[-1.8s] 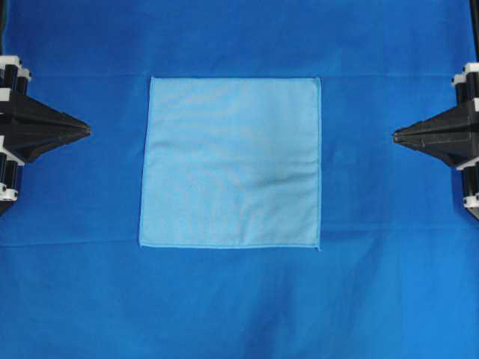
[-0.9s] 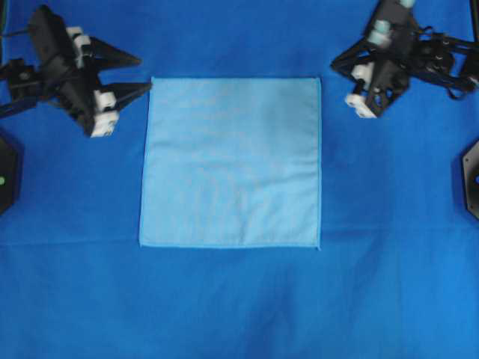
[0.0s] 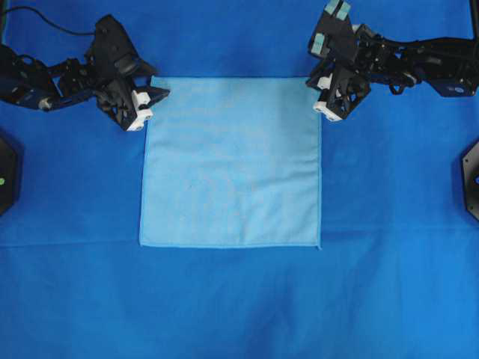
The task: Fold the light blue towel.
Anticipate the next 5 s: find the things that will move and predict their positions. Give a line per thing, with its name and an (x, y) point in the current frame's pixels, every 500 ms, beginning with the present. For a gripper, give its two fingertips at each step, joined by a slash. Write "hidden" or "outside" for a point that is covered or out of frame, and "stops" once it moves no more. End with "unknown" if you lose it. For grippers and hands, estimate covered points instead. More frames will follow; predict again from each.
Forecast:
light blue towel: (232, 162) (232, 161) (231, 155) (231, 175) (231, 194) (231, 200) (232, 201) (233, 201) (233, 200) (233, 199) (234, 193)
robot's left gripper: (155, 69)/(168, 93) (160, 82)/(163, 87) (158, 71)/(161, 77) (162, 124)/(163, 130) (158, 201)/(158, 207) (160, 225)/(159, 232) (164, 209)/(159, 248) (165, 169)/(164, 206) (160, 141)/(163, 175) (154, 143)/(157, 170) (154, 159)/(155, 164)
robot's right gripper: (305, 85)/(315, 64) (309, 82)/(314, 71) (311, 71)/(317, 59) (308, 117)/(312, 104) (309, 195)/(311, 182) (308, 220)/(310, 206) (300, 233)/(305, 196) (292, 201)/(300, 158) (300, 173)/(312, 135) (300, 169)/(311, 138) (303, 162)/(307, 150)

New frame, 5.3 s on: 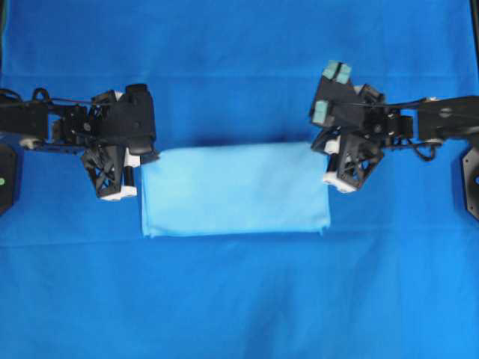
light blue towel: (235, 189) (244, 146) (249, 148) (262, 148) (279, 144) (313, 148) (335, 152) (298, 158) (288, 159) (280, 160) (279, 161)
robot's left gripper: (160, 153)/(160, 159) (158, 139)/(158, 146) (164, 153)/(164, 160) (229, 223)/(227, 231) (277, 235)/(275, 243) (339, 238)/(337, 246) (338, 242)/(337, 249) (271, 233)/(270, 240) (267, 231)/(265, 245) (261, 215)/(254, 265) (216, 194)/(206, 249)
robot's right gripper: (308, 152)/(312, 139) (327, 130)/(332, 115) (331, 118)/(336, 103) (291, 52)/(298, 37) (259, 37)/(265, 23) (317, 44)/(325, 29) (324, 64)/(331, 51) (265, 67)/(271, 55) (260, 71)/(265, 57) (256, 84)/(272, 45) (290, 106)/(305, 62)

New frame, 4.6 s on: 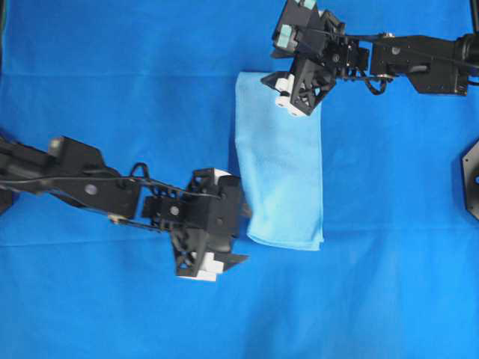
light blue towel: (280, 160) (279, 161) (279, 161) (278, 162) (278, 162) (278, 159) (278, 155) (276, 150) (273, 146) (273, 160) (273, 174)
robot's left gripper: (257, 213)/(250, 264) (213, 186)/(204, 241) (168, 111)/(169, 166) (182, 100)/(186, 152) (210, 52)/(227, 92) (234, 55)/(251, 91) (240, 72)/(242, 78) (241, 63)/(243, 68) (241, 53)/(244, 59) (244, 91)/(245, 98) (234, 166)/(234, 173)
robot's right gripper: (257, 85)/(274, 46) (297, 112)/(311, 67) (357, 129)/(366, 80) (346, 122)/(359, 77) (317, 81)/(339, 46) (302, 90)/(322, 58) (310, 82)/(317, 72) (312, 73)/(320, 62) (315, 63)/(323, 52) (318, 96)/(325, 83) (324, 158)/(329, 144)

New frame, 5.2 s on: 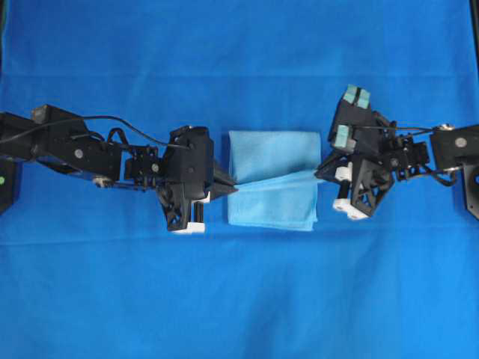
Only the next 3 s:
robot's left gripper: (233, 189)/(233, 196) (231, 200)/(231, 207) (237, 181)/(234, 223) (208, 163)/(202, 208) (133, 124)/(129, 173) (87, 118)/(85, 164) (84, 120)/(82, 165)
robot's right gripper: (318, 180)/(323, 166) (310, 195)/(315, 181) (305, 217)/(315, 178) (317, 226)/(320, 178) (373, 179)/(375, 126) (409, 162)/(413, 113) (407, 163)/(411, 115)

